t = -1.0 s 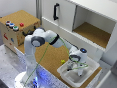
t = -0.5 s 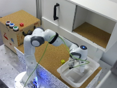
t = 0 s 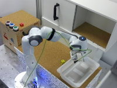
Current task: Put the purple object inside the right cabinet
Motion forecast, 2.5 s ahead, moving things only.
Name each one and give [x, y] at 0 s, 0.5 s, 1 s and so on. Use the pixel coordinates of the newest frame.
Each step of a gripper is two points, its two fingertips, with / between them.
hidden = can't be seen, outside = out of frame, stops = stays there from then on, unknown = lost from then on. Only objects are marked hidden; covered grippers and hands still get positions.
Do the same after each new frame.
gripper: [85, 60]/[84, 57] [86, 45]/[84, 44] [84, 35]/[82, 34] [83, 31]/[80, 30] [83, 32]/[81, 31] [84, 32]/[79, 30]

